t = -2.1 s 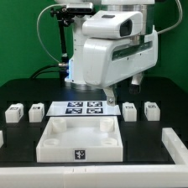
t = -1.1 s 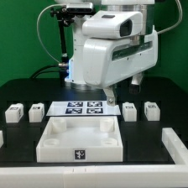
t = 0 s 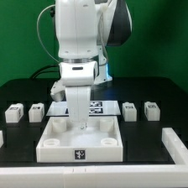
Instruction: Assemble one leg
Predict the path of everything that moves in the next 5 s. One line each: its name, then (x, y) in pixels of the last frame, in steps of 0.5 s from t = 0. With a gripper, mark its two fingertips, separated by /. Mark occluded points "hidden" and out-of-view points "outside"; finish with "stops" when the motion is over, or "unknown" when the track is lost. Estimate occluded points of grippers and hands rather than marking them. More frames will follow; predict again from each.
white square tabletop: (82, 138) (81, 140) (99, 145) (115, 149) (127, 150) (130, 150) stops
robot gripper: (83, 130)/(84, 115) (83, 127)/(83, 124) (97, 131)/(97, 128) (110, 134)/(110, 131) (122, 136)/(121, 133) (124, 136)/(122, 127) (125, 134)/(121, 118) (129, 120)/(138, 107) (132, 114)/(147, 102) (132, 114)/(147, 102) (132, 112)/(152, 103)

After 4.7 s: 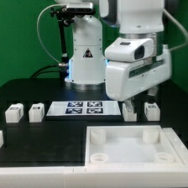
white table leg: (152, 111) (152, 111) (152, 111) (152, 111) (152, 111) (152, 111) (152, 111) (152, 111) (152, 111) (152, 102) (151, 85)
robot gripper: (132, 113)/(151, 103) (132, 112)/(152, 103) (132, 112)/(152, 103) (134, 111)/(162, 105) (136, 110)/(171, 107) (136, 111)/(172, 109) (135, 112)/(171, 111) (135, 113)/(171, 113) (141, 113)/(166, 113) (145, 104)/(161, 103) (145, 86)/(161, 86)

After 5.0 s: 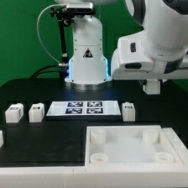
white table leg: (151, 85) (142, 73) (151, 70) (162, 92) (168, 93) (170, 115) (168, 127) (167, 136) (167, 138) stops
robot gripper: (145, 86)/(161, 86) (135, 69)/(154, 67) (141, 62)/(161, 59) (152, 81)/(175, 78) (157, 83)/(181, 79) (158, 106)/(182, 102) (156, 118)/(180, 113) (155, 126)/(179, 122) (148, 129)/(185, 123) (145, 126)/(186, 119) (145, 123)/(186, 116)

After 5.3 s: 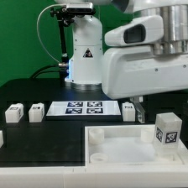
robot gripper: (146, 122)/(186, 116) (152, 125)/(183, 123) (156, 127)/(178, 128) (155, 124)/(171, 129) (151, 125)/(180, 130) (152, 130)/(186, 130) (156, 133)/(185, 131) (157, 131)/(181, 134) (157, 129)/(181, 136) (153, 131)/(184, 132) (148, 134)/(186, 128)

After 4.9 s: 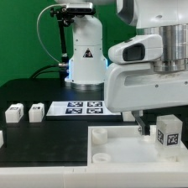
robot gripper: (147, 135)/(186, 127) (152, 132)/(180, 133) (157, 130)/(171, 137) (160, 129)/(171, 139) (152, 127)/(183, 139) (145, 132)/(186, 132) (153, 131)/(177, 134) (159, 129)/(169, 137) (155, 130)/(177, 135) (151, 131)/(185, 132) (152, 132)/(185, 133)

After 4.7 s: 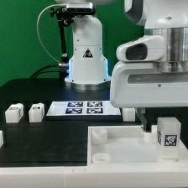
robot gripper: (149, 132)/(186, 131) (153, 131)/(183, 134) (158, 131)/(178, 138) (160, 130)/(179, 142) (149, 134)/(186, 136) (153, 135)/(183, 135) (153, 134)/(174, 139) (158, 132)/(169, 141) (160, 130)/(170, 144) (155, 132)/(177, 144) (150, 137)/(185, 141)

